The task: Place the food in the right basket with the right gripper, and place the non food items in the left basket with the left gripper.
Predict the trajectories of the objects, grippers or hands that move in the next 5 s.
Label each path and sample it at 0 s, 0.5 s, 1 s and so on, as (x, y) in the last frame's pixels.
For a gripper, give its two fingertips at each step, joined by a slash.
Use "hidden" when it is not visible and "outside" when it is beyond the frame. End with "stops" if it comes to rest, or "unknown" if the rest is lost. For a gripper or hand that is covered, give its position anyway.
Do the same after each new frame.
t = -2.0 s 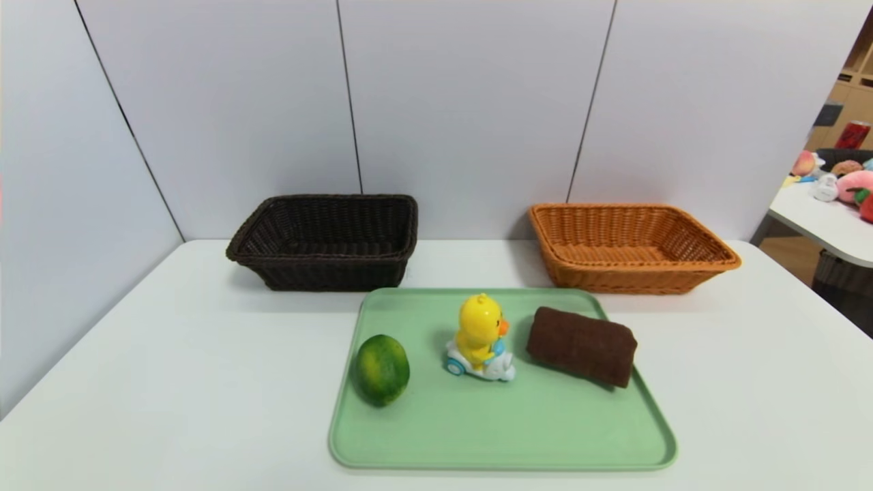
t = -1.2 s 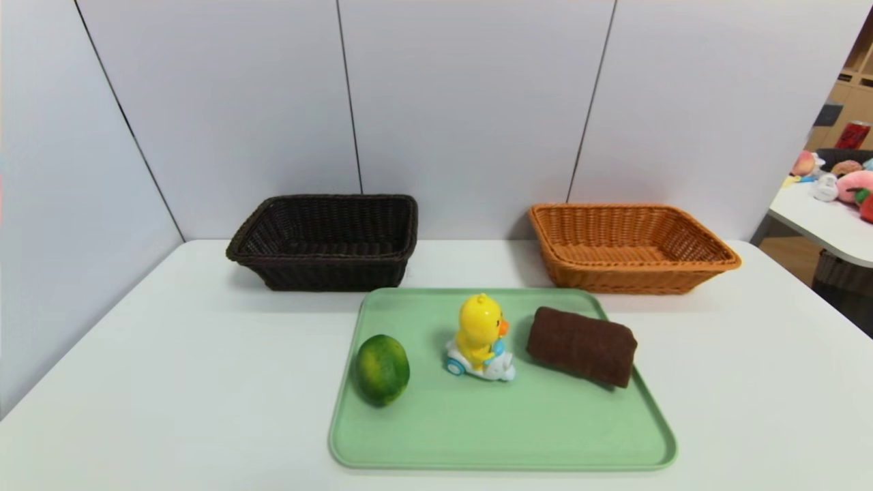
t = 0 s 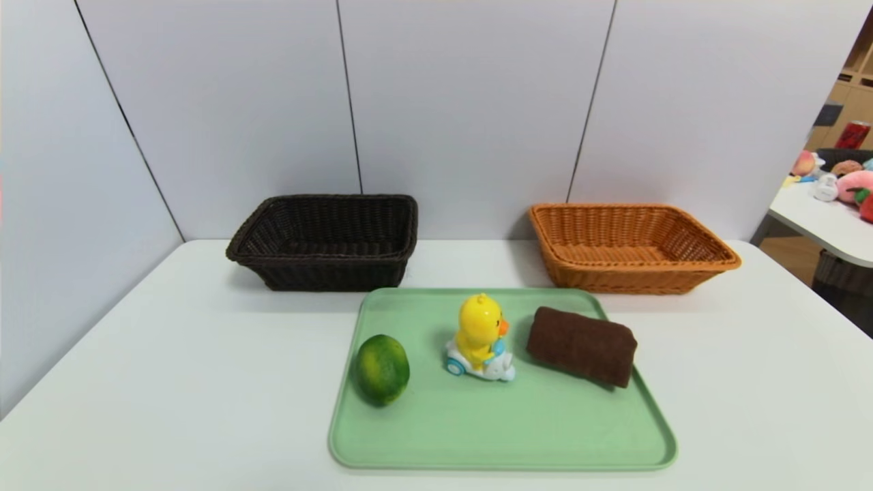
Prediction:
robot's left gripper: outside outside outside/(68, 478) (44, 359)/(132, 377) (124, 318)/(194, 335) (152, 314)/(217, 330) (253, 286)/(304, 311) (318, 285)/(361, 315) (320, 288)/(362, 320) (317, 285)/(359, 318) (380, 276)/(423, 318)
robot's right gripper: outside outside outside (800, 385)/(872, 371) (772, 366)/(843, 353) (757, 349)/(827, 338) (740, 350)/(804, 339) (737, 348)/(801, 339) (736, 344)/(800, 335) (732, 333)/(795, 322) (717, 343)/(777, 329)

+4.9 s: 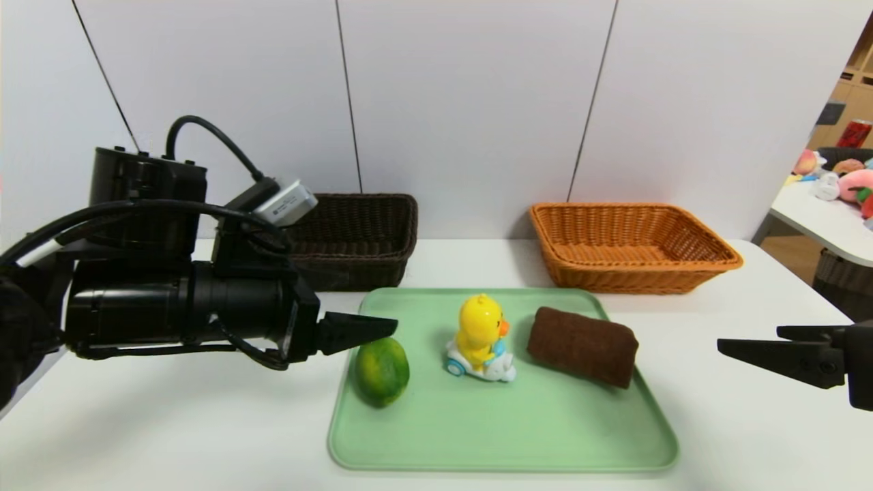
robot's left gripper: (356, 283)/(399, 323) (427, 278)/(459, 332) (448, 304)/(468, 366) (455, 314)/(469, 380) (460, 303)/(475, 362) (466, 304)/(483, 359) (475, 311)/(493, 366) (481, 318)/(497, 375) (481, 324)/(496, 380) (483, 327)/(498, 381) (487, 330)/(499, 374)
robot's right gripper: (722, 339)/(782, 326) (713, 346)/(772, 331) (712, 351)/(772, 336) (714, 364)/(773, 348) stops

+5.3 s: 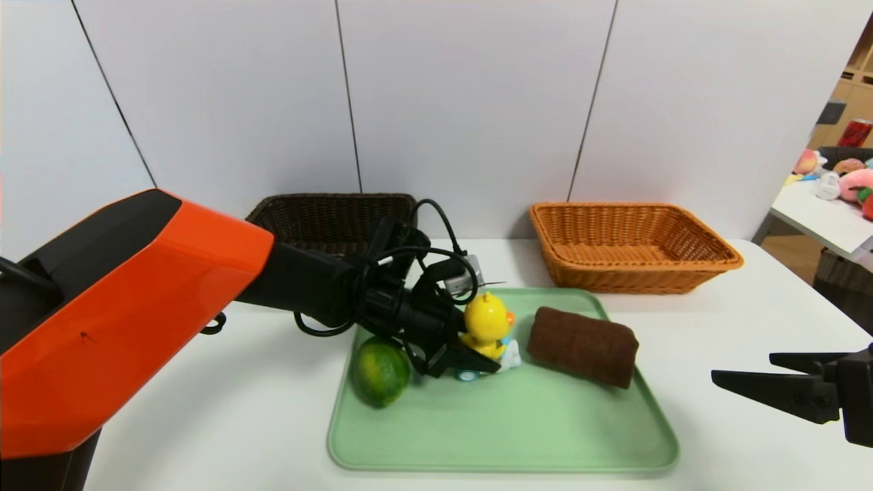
yellow duck toy: (486, 337) (482, 334) (464, 297) (445, 258) (399, 230) (352, 203) (332, 204) (334, 218) (346, 224) (357, 225) (357, 225)
robot's left gripper: (492, 340)/(498, 365) (492, 339)/(498, 363) (489, 315)/(496, 339) (462, 262)/(470, 284) (391, 194)/(402, 211) (344, 187)/(356, 197) (339, 210)/(351, 219) (342, 222)/(354, 230) (339, 222)/(358, 234) (333, 206)/(358, 222) (327, 177)/(357, 197)
robot's right gripper: (717, 369)/(777, 353) (717, 371)/(777, 354) (717, 372)/(777, 356) (718, 372)/(777, 355) (718, 373)/(777, 357) (719, 373)/(779, 356) (721, 378)/(781, 361) (725, 380)/(786, 364) (725, 380)/(786, 364) (730, 379)/(791, 362) (736, 377)/(796, 359)

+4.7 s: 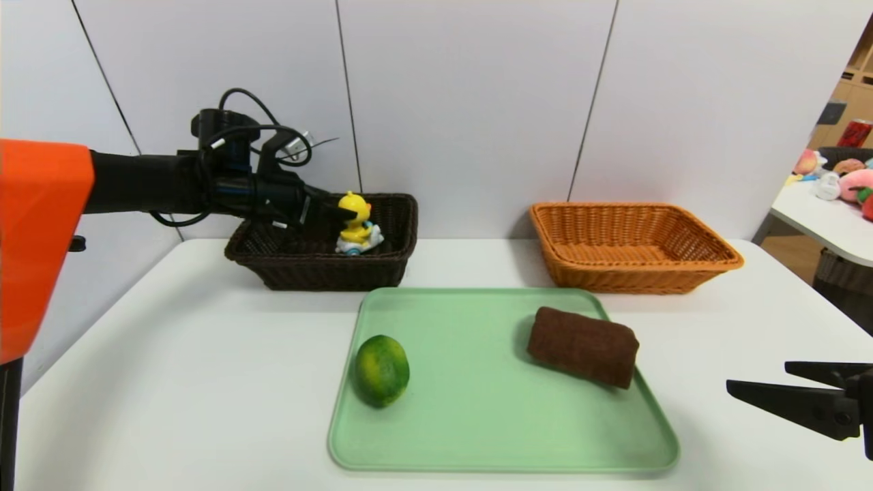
rolled brown towel: (582, 346) (582, 346) (582, 346) (582, 346) (582, 346) (582, 346) (584, 345) (586, 344) (589, 337) (583, 305) (513, 245)
robot's left gripper: (328, 195)/(355, 212) (344, 178)/(375, 200) (439, 212)/(472, 249) (519, 268)/(554, 320) (566, 288)/(599, 344) (578, 300)/(609, 355) (575, 315)/(603, 368) (575, 321)/(601, 372) (585, 329)/(595, 350) (581, 295)/(590, 312) (520, 232)/(530, 246)
robot's right gripper: (732, 378)/(793, 361) (737, 378)/(797, 360) (745, 381)/(806, 364) (754, 392)/(815, 374) (755, 402)/(816, 383) (753, 408)/(815, 389) (753, 413)/(816, 396) stops

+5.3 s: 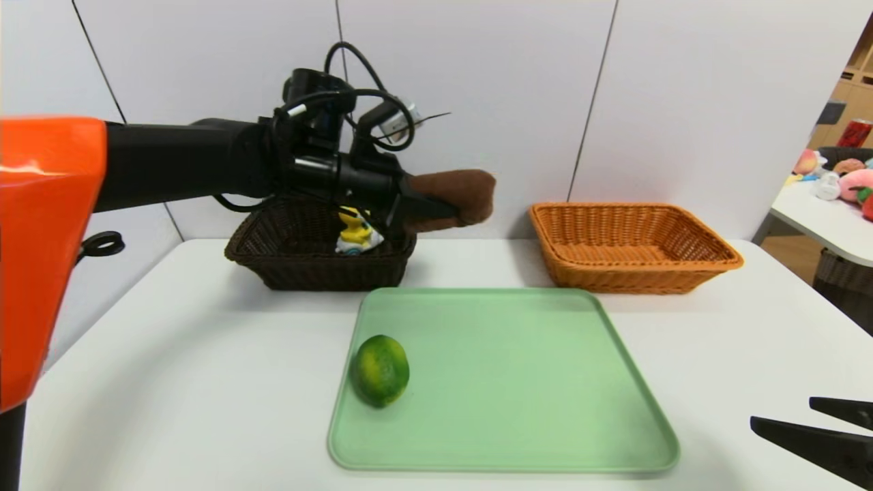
rolled brown towel: (442, 200) (356, 202) (312, 209) (301, 216) (300, 227) (300, 236) stops
robot's left gripper: (448, 196)/(455, 208) (351, 188)/(358, 199) (320, 207)/(326, 217) (302, 214)/(309, 222) (298, 209)/(313, 228) (294, 200)/(311, 223) (294, 202)/(308, 220) (284, 241)/(295, 257) (278, 325)/(301, 361) (231, 311)/(287, 334) (196, 327)/(262, 349)
robot's right gripper: (756, 414)/(818, 397) (756, 416)/(818, 398) (755, 416)/(818, 398) (755, 415)/(818, 398) (755, 416)/(818, 398) (757, 416)/(819, 398) (758, 415)/(818, 396) (753, 413)/(808, 390) (734, 397)/(781, 370) (698, 368)/(745, 344) (606, 370)/(650, 333)

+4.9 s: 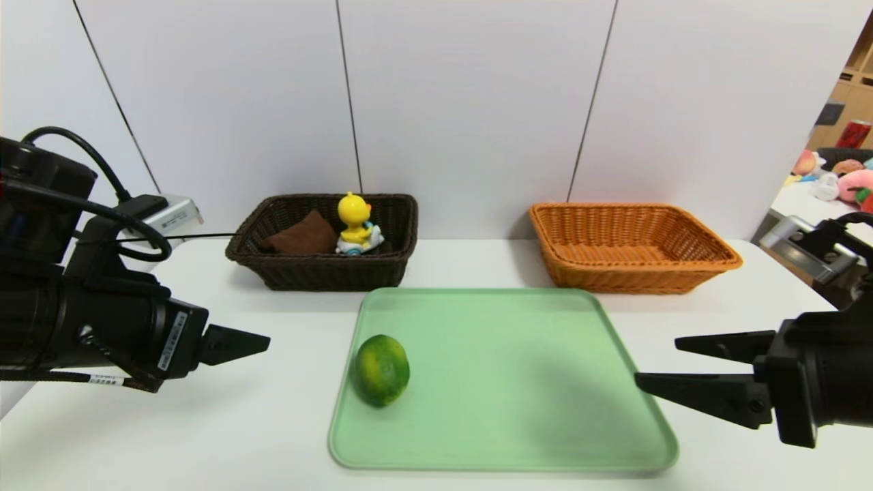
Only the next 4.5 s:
robot's left gripper: (200, 319)/(266, 340) (186, 333)/(253, 356) (181, 332)/(249, 355) (179, 337)/(247, 361) (172, 344)/(241, 369) (159, 349)/(229, 373) (155, 356)/(225, 380) stops
robot's right gripper: (639, 369)/(682, 335) (517, 363)/(566, 324) (445, 341)/(504, 313) (405, 353)/(469, 323) (368, 363)/(436, 330) (351, 363)/(421, 329) (351, 370)/(418, 335) (352, 374)/(418, 340) (366, 367)/(407, 346) (367, 363)/(406, 343)

